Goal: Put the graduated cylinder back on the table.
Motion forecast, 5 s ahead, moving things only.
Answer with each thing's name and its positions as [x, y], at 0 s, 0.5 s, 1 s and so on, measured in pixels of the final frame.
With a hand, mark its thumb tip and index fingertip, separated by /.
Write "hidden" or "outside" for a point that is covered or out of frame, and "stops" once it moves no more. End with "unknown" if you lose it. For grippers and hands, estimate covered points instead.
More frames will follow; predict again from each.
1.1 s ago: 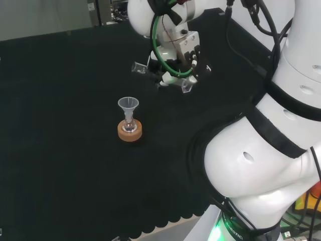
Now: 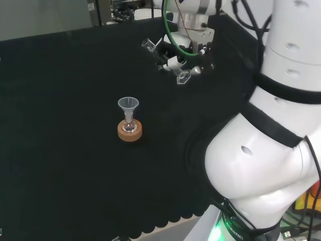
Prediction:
clear graduated cylinder: [165, 60] [149, 59] [140, 57] [136, 60] [132, 63] [133, 64] [134, 65] [138, 66] stops
five-fingered robot hand: [159, 68]/[154, 57] [143, 65]/[140, 55] [133, 62]/[132, 54] [129, 65]/[128, 57] [125, 68]/[124, 61] [126, 69]/[124, 61] [127, 70]/[124, 60] [131, 71]/[127, 61] [132, 66]/[127, 55] [134, 60]/[129, 45] [138, 48]/[134, 27]

